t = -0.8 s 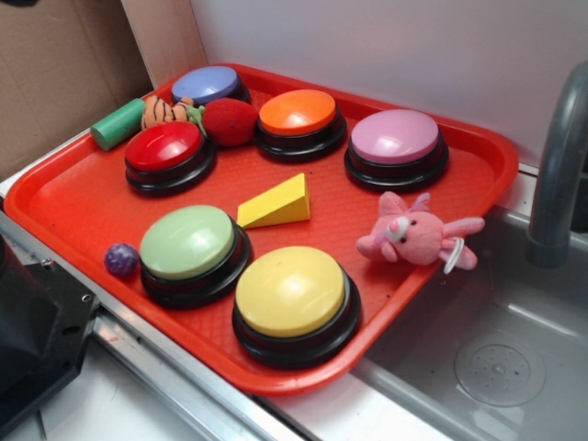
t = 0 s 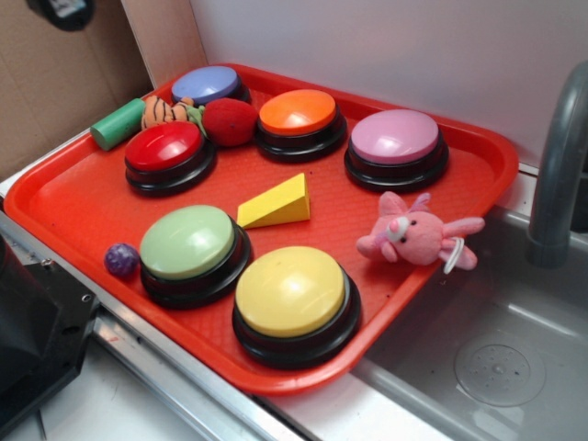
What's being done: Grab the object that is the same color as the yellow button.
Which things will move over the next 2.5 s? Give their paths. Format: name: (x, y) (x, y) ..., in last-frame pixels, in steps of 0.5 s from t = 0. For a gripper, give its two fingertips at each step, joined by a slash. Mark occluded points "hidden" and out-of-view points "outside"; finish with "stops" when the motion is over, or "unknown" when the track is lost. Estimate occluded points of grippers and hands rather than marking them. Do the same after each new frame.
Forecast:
robot's right gripper: (46, 0)/(81, 23) (170, 52)/(198, 90) (241, 128)/(263, 172) (278, 179)/(292, 225) (283, 186)/(297, 228) (283, 189)/(296, 222)

